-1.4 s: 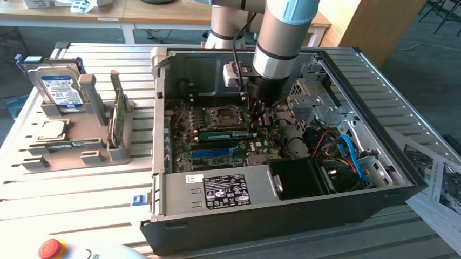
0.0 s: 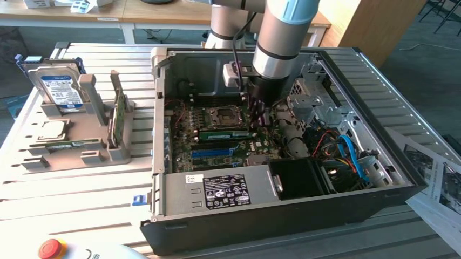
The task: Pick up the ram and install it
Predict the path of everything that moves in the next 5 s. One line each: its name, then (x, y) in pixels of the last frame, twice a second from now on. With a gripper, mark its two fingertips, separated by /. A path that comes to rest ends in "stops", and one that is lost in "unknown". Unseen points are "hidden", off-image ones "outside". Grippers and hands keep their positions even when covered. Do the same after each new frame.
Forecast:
gripper: (251, 131)/(251, 132) (251, 129)/(251, 130) (252, 128)/(252, 128) (252, 127)/(252, 127) (251, 127)/(251, 127) (245, 126)/(245, 126) (236, 126)/(236, 126) (228, 127)/(228, 127) (224, 127)/(224, 127) stops

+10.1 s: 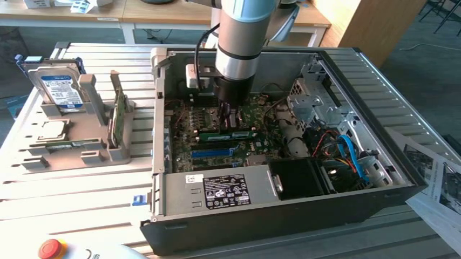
gripper: (222, 134)/(222, 134) (222, 134)/(222, 134) (222, 132)/(222, 133) (223, 129)/(223, 130) (223, 124)/(223, 125) (224, 119)/(224, 119) (224, 114)/(224, 114) (225, 109)/(225, 110) (225, 105)/(225, 105) (225, 100)/(225, 100) (226, 96)/(226, 96)

